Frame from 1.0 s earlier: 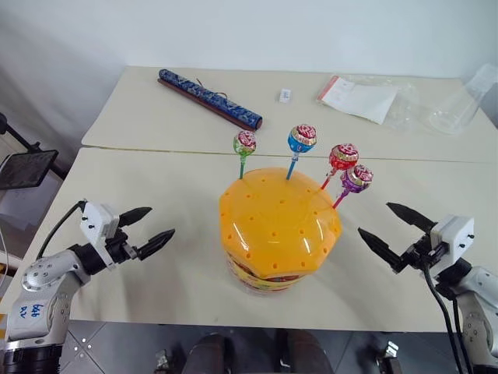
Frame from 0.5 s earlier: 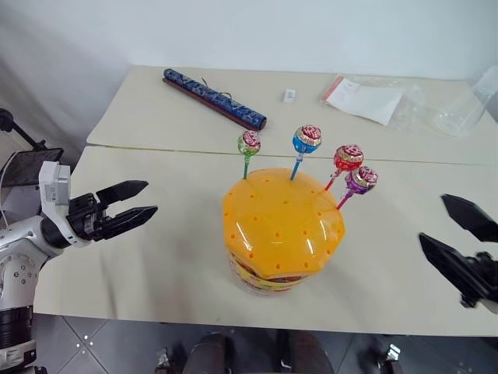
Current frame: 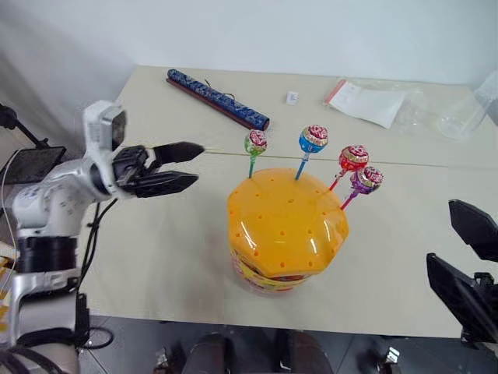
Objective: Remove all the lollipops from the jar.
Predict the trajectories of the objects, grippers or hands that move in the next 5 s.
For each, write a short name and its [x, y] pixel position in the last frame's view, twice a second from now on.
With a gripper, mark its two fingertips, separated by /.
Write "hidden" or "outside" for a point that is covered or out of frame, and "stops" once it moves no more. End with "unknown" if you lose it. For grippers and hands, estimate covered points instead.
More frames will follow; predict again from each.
green lollipop: [254, 149] [251, 149] [216, 128] [143, 159] [115, 237] stops
purple lollipop: [363, 185] [360, 183] [357, 180] [356, 183] [367, 185] [364, 185] [363, 183] [411, 171] [461, 168] [406, 208] [376, 232]
left gripper: [205, 149]/[198, 177] [251, 132]/[253, 164] [221, 132]/[222, 137] [148, 161]/[149, 163] [130, 218]/[130, 227] [153, 176]/[152, 200] [190, 174]/[186, 203] [199, 176]/[192, 207] [203, 176]/[194, 208] [201, 172]/[193, 204] [199, 169]/[194, 199]
right gripper: [450, 201]/[428, 254] [442, 198]/[412, 246] [432, 194]/[404, 248] [405, 205]/[392, 271] [384, 213]/[378, 273] [377, 185]/[363, 225] [355, 189]/[339, 213] [399, 175]/[397, 181] [461, 152]/[461, 162] [422, 164]/[418, 182] [364, 164]/[357, 185]

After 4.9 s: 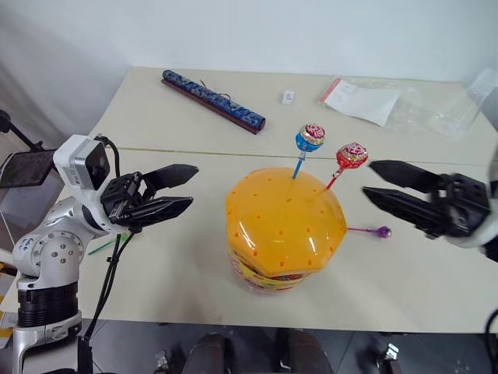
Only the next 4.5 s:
red lollipop: [349, 161] [361, 157] [400, 203] [422, 243] [395, 245] [385, 247] [384, 246] [385, 246] [383, 244] [381, 242]
blue lollipop: [308, 144] [318, 143] [311, 144] [304, 146] [311, 147] [312, 146] [322, 116] [394, 156] [430, 226] [421, 247]
left gripper: [199, 169]/[194, 199] [197, 167]/[193, 196] [205, 169]/[200, 202] [211, 171]/[206, 207] [201, 171]/[198, 203] [197, 167]/[195, 197] [199, 163]/[197, 194] [204, 174]/[200, 207] [209, 181]/[204, 216] [204, 179]/[208, 208]
right gripper: [369, 164]/[362, 189] [342, 164]/[338, 172] [388, 206]/[384, 211] [431, 230]/[421, 239] [353, 170]/[341, 189] [304, 156]/[299, 174] [304, 146]/[302, 154] [391, 180]/[388, 183] [442, 225]/[433, 236] [426, 211]/[410, 238]

